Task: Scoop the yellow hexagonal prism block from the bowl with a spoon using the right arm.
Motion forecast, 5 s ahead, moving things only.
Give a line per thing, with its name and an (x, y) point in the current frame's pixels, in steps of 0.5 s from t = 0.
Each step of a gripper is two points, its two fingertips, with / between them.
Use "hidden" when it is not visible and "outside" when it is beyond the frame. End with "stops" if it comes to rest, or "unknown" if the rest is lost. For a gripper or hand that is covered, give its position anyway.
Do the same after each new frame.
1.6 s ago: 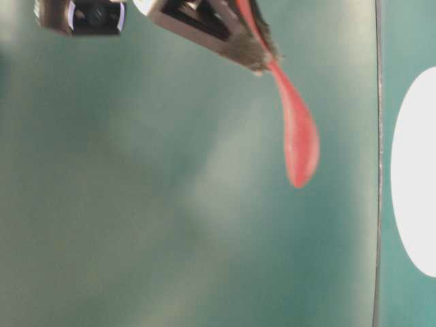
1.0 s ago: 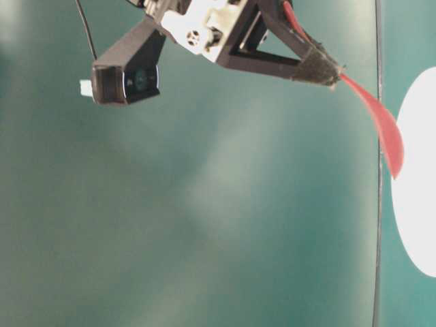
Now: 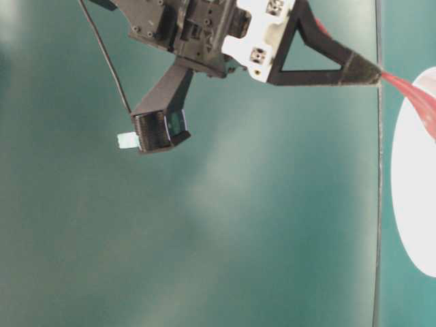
red plastic spoon: (402, 87) (414, 86) (424, 84) (426, 82) (426, 81) (428, 90) (430, 103) (431, 111) (432, 118) stops
robot's right gripper: (367, 78)/(361, 76) (400, 77)/(390, 75) (402, 82)/(392, 79) (402, 79)/(392, 76) (403, 79)/(392, 76) (409, 85)/(398, 82) (415, 104)/(404, 98) (423, 117)/(411, 110) (427, 128)/(415, 118) (430, 140)/(419, 128) (435, 143)/(423, 130)

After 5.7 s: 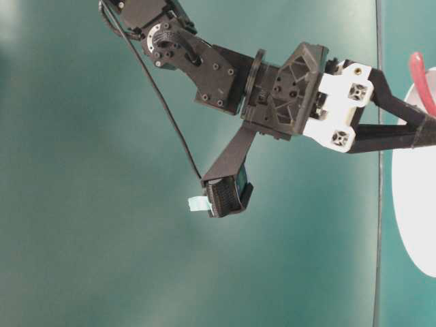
red plastic spoon: (433, 114) (433, 108) (433, 103) (433, 109) (433, 108) (433, 108) (433, 108) (433, 108) (433, 109) (433, 110) (410, 122)
robot's right gripper: outside/(429, 134) outside/(424, 134) (393, 136)/(388, 128) (388, 139)/(383, 130) (389, 122)/(379, 121) (375, 129)/(358, 135) (395, 135)/(374, 142) (431, 131)/(403, 138) outside/(423, 138) outside/(420, 137) outside/(428, 131)

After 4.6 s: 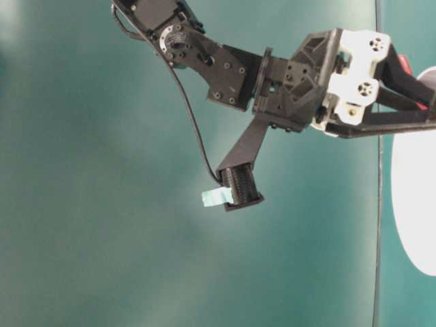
red plastic spoon: (433, 110) (404, 125) (375, 140) (368, 94) (399, 29) hidden hidden hidden hidden hidden hidden
robot's right gripper: outside/(422, 135) outside/(430, 130) (405, 131)/(392, 134) (316, 91)/(319, 92) outside outside outside outside outside outside outside

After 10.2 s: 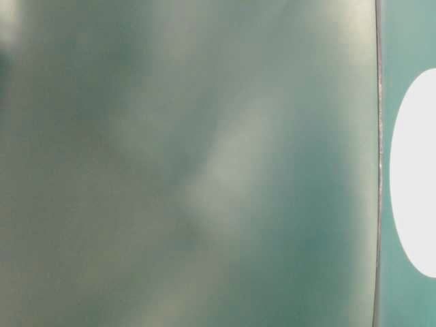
red plastic spoon: hidden hidden (354, 46) (361, 67) (378, 89) (386, 88) (402, 76) (417, 80) (429, 86) (430, 109) (431, 131)
robot's right gripper: outside outside outside/(322, 6) (294, 48)/(306, 56) (321, 75)/(329, 82) (335, 80)/(338, 81) (358, 71)/(357, 72) (382, 82)/(379, 81) (408, 84)/(401, 82) (414, 111)/(407, 105) (420, 141)/(413, 130)

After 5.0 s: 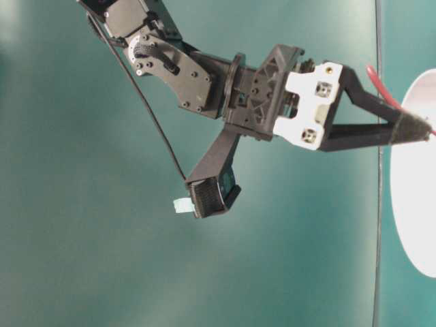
red plastic spoon: (431, 131) (429, 143) (426, 147) (427, 148) (422, 144) (370, 139) (289, 133) (238, 126) (238, 126) (242, 125) (245, 124)
yellow hexagonal prism block: hidden hidden (433, 222) hidden hidden hidden (288, 184) (235, 179) (237, 178) (241, 177) (246, 176)
robot's right gripper: (420, 142)/(413, 131) (411, 159)/(403, 147) (413, 153)/(400, 142) (409, 160)/(396, 148) (421, 151)/(406, 141) (403, 128)/(390, 123) (271, 114)/(275, 112) (200, 102)/(212, 102) stops

